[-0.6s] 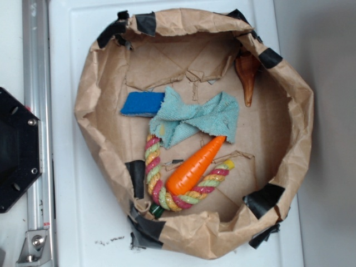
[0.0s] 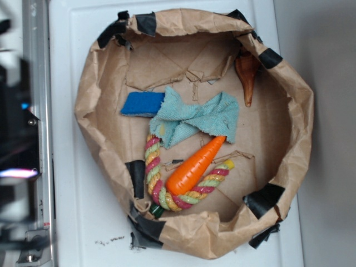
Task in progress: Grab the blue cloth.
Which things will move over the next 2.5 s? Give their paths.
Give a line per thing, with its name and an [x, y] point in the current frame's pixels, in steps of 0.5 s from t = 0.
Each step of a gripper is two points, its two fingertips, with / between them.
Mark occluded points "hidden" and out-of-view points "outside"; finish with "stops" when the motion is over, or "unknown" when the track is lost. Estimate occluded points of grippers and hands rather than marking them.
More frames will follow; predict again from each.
light blue cloth: [195, 117] [195, 117] [195, 117] [195, 117] [196, 112] [203, 96]
orange toy carrot: [194, 168] [194, 169] [196, 171] [198, 174] stops
robot's right gripper: [19, 89]/[25, 182] [184, 62]/[189, 126] [204, 77]/[196, 127] [202, 104]/[192, 139] [212, 96]/[208, 115] [206, 73]/[204, 94]

